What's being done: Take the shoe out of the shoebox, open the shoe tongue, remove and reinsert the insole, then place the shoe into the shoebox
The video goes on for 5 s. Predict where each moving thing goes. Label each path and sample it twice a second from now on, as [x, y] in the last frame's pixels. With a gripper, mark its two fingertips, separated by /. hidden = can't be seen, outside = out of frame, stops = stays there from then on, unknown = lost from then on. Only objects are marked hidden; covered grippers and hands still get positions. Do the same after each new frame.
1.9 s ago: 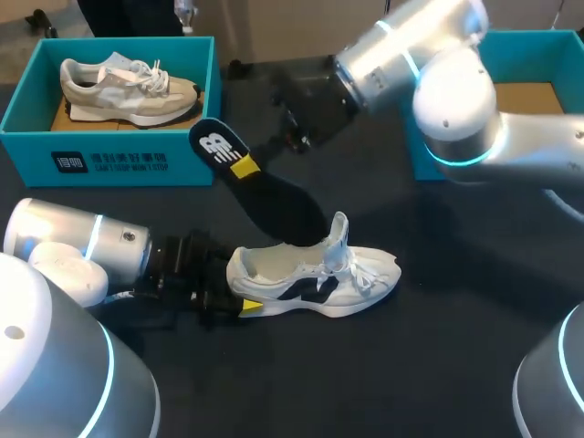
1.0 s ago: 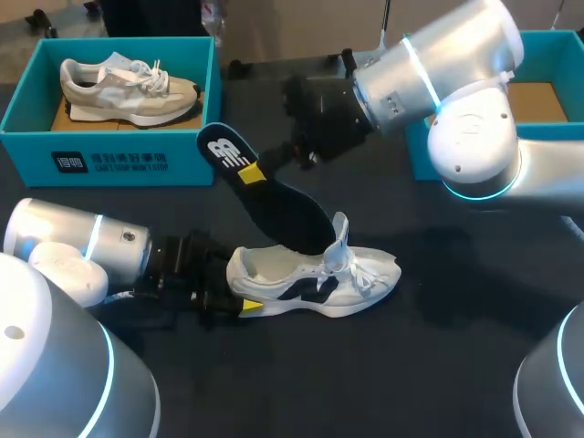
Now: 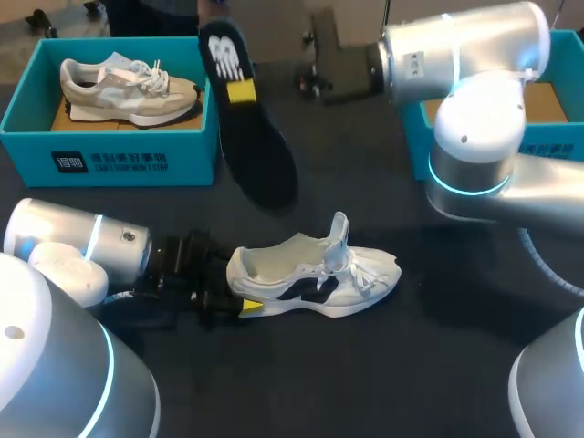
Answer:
black and blue insole: [249, 119] [258, 110] [275, 103] [302, 100] [330, 96] [348, 100] [349, 116] [341, 133] [329, 155] [336, 164] [338, 166]
robot's right gripper: [229, 93]/[229, 93] [233, 89]/[234, 89] [267, 59]/[267, 59] [300, 52]/[301, 52] [304, 46]/[304, 46] [339, 69]/[339, 69] [336, 91]/[335, 91] [325, 89]/[325, 89] [313, 109]/[312, 109] [320, 119]/[320, 120] [321, 119]/[321, 119]

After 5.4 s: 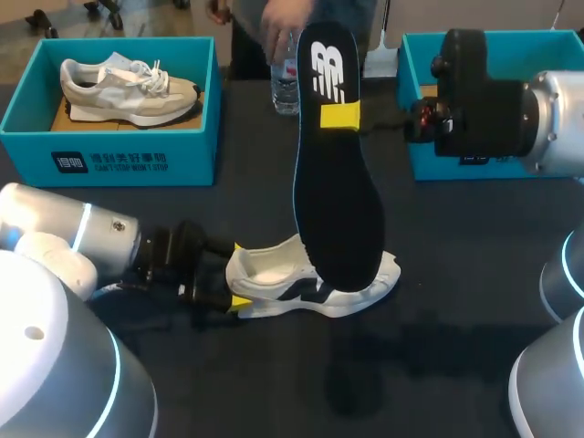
robot's left gripper: [249, 263]/[249, 302] [245, 263]/[245, 303] [241, 255]/[242, 295] [240, 252]/[240, 291] [240, 243]/[239, 282] [243, 232]/[244, 271] [241, 230]/[243, 269] [255, 217]/[257, 258] [277, 208]/[276, 250] [287, 208]/[290, 249] [288, 207]/[291, 249]

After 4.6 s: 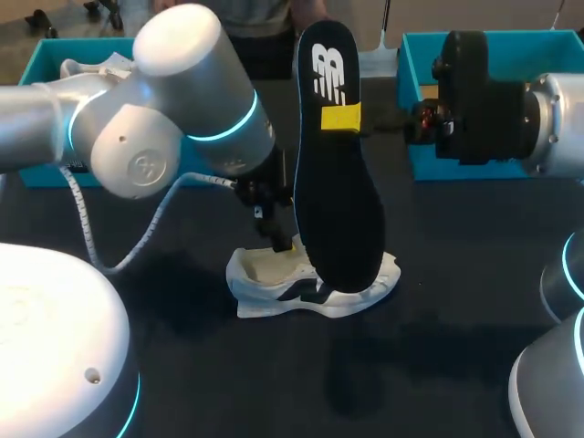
white sneaker with black logo: [314, 276] [314, 276] [314, 276] [314, 276] [314, 276] [309, 271] [301, 263] [299, 259] [301, 260] [308, 271] [315, 282]
robot's left gripper: [288, 207]/[291, 249] [288, 208]/[290, 249] [295, 211]/[294, 252] [300, 227]/[299, 267] [307, 239]/[306, 264] [312, 256]/[312, 258] [307, 245]/[305, 246] [307, 246]/[305, 246] [305, 245]/[303, 245] [331, 260]/[329, 260] [334, 275]/[332, 274]

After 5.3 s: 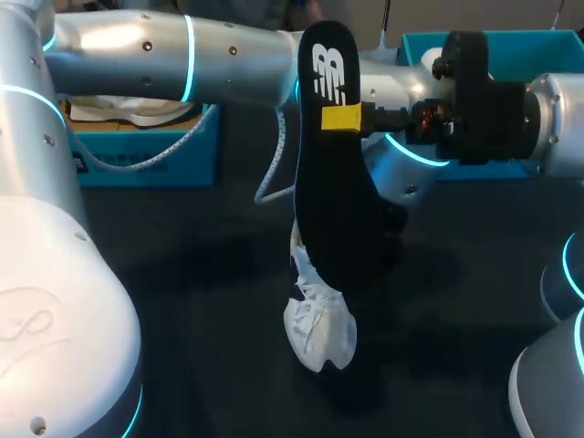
black and blue insole: [338, 166] [338, 166] [338, 166] [338, 166] [338, 166] [356, 153] [379, 139] [392, 134] [391, 139] [385, 135] [386, 131]
robot's left gripper: [332, 280]/[330, 280] [343, 287]/[330, 285] [370, 253]/[325, 253] [375, 210]/[324, 218] [370, 190]/[320, 207] [375, 181]/[326, 203] [366, 155]/[324, 188] [345, 133]/[314, 177] [342, 133]/[316, 180] [337, 117]/[318, 161] [325, 116]/[316, 161]
robot's right gripper: [321, 121]/[321, 121] [321, 121]/[321, 121] [321, 121]/[321, 121] [322, 121]/[321, 121] [322, 121]/[321, 121] [339, 99]/[339, 99] [387, 82]/[386, 83] [388, 79]/[388, 80] [386, 88]/[385, 89] [380, 84]/[379, 86] [380, 83]/[380, 85]

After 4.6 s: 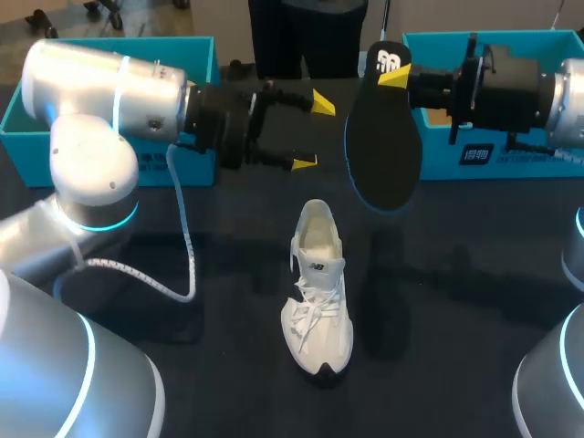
black and blue insole: [384, 131] [386, 131] [382, 141] [368, 154] [354, 151] [348, 151] [338, 152] [324, 154] [320, 154] [319, 154] [313, 151]
robot's left gripper: [333, 114]/[317, 158] [325, 117]/[316, 162] [325, 112]/[320, 156] [330, 112]/[328, 157] [347, 115]/[344, 158] [348, 131]/[347, 146] [345, 139]/[345, 142] [327, 141]/[327, 144] stops
robot's right gripper: [379, 83]/[379, 85] [380, 84]/[380, 85] [384, 96]/[384, 98] [370, 116]/[370, 118] [345, 111]/[346, 112] [341, 116]/[341, 117] [349, 103]/[348, 130] [381, 106]/[378, 151] [387, 118]/[385, 160] [410, 124]/[406, 163] [410, 124]/[405, 163]

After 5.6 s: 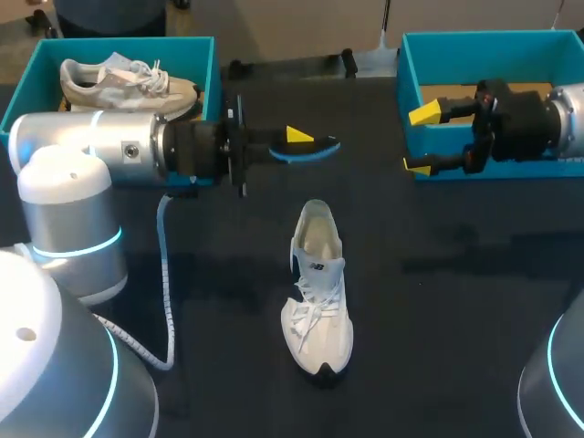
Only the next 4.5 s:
black and blue insole: [306, 148] [307, 130] [308, 125] [308, 132] [308, 140] [311, 167] [314, 166] [318, 161] stops
robot's left gripper: [313, 142]/[313, 145] [313, 135]/[314, 139] [314, 136]/[314, 138] [314, 122]/[314, 123] [313, 136]/[313, 135] [314, 152]/[313, 149] [316, 150]/[316, 147] [320, 144]/[320, 141] stops
robot's right gripper: [410, 124]/[405, 163] [410, 124]/[405, 163] [410, 124]/[405, 163] [410, 124]/[405, 163] [410, 124]/[405, 163] [410, 124]/[405, 163] [399, 127]/[402, 164] [371, 112]/[392, 148] [355, 109]/[390, 142] [342, 111]/[388, 131]

